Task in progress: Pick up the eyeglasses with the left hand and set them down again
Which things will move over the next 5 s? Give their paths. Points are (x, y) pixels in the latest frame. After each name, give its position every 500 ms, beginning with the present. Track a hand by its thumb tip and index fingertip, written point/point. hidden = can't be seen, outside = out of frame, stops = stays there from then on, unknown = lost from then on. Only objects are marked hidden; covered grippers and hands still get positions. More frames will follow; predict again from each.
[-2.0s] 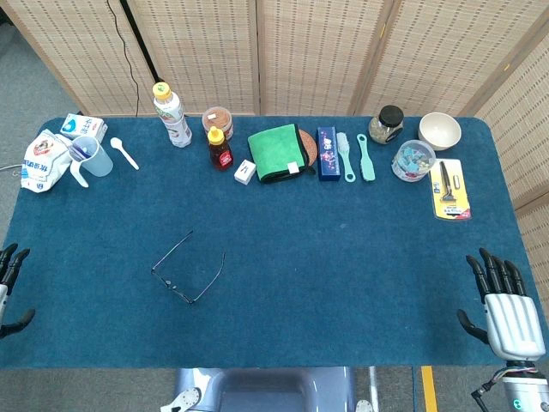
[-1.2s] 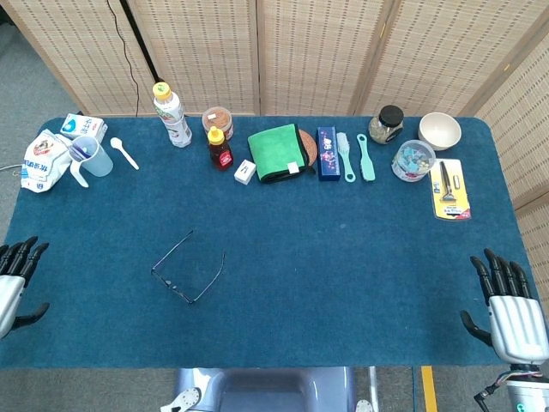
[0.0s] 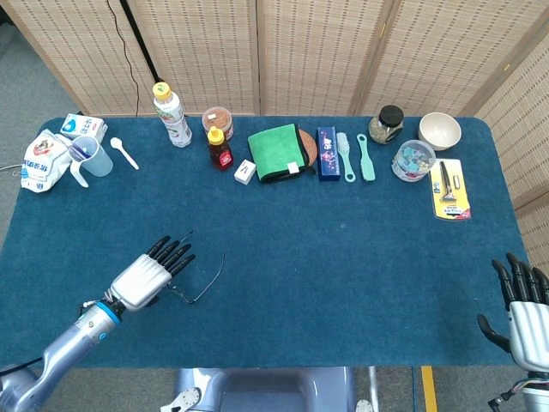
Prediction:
thin-framed eyeglasses: (187, 271) (193, 267) (203, 265) (206, 264) (206, 264) (206, 264) (202, 265) (199, 266) (202, 262) stops
left robot hand: (157, 299)/(194, 256) (190, 292)/(226, 254) (212, 290)/(246, 250) (204, 287)/(241, 256) (209, 288)/(244, 262) (212, 288)/(241, 266) (212, 289)/(233, 268) (212, 291)/(229, 269) (216, 289)/(234, 269) (216, 292)/(231, 270) (208, 291)/(238, 260)
right robot hand: (479, 316)/(494, 261) (490, 321)/(506, 265) (494, 321)/(512, 266) (494, 320)/(512, 266) (500, 323)/(520, 268) stops

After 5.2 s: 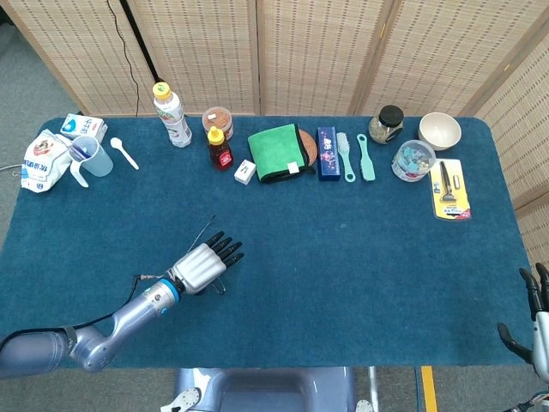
thin-framed eyeglasses: (203, 262) (203, 262) (204, 262) (219, 265) (239, 279) (244, 285) (248, 288) (252, 292) (253, 297) (248, 302) (248, 304)
left robot hand: (205, 289)/(243, 255) (178, 280)/(207, 237) (174, 272)/(196, 228) (200, 264)/(223, 218) (224, 272)/(248, 227) (228, 283)/(258, 242) (229, 291)/(263, 255) (231, 296)/(264, 263) (232, 300)/(261, 270) (230, 302)/(258, 271) (231, 307)/(262, 276)
right robot hand: (500, 324)/(521, 270) (495, 323)/(515, 268) (494, 324)/(513, 269) (500, 327)/(521, 273) (505, 330)/(529, 276) (507, 330)/(531, 276) (508, 331)/(533, 277) (511, 332)/(536, 277) stops

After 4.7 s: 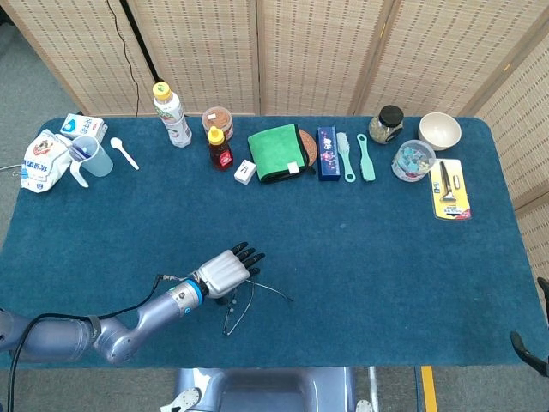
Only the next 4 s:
thin-framed eyeglasses: (247, 303) (248, 305) (246, 308) (235, 312) (222, 294) (216, 278) stops
left robot hand: (229, 302)/(259, 270) (232, 309)/(262, 278) (232, 310)/(257, 280) (228, 308)/(249, 280) (216, 289)/(233, 261) (210, 274)/(237, 235) (189, 268)/(216, 218) (129, 276)/(145, 219) (76, 301)/(75, 238)
right robot hand: (513, 333)/(539, 278) (514, 334)/(540, 279) (514, 334)/(540, 279) (514, 335)/(540, 280) (511, 333)/(536, 278) (510, 333)/(536, 278) (507, 328)/(532, 273) (495, 319)/(516, 264) (475, 313)/(487, 260)

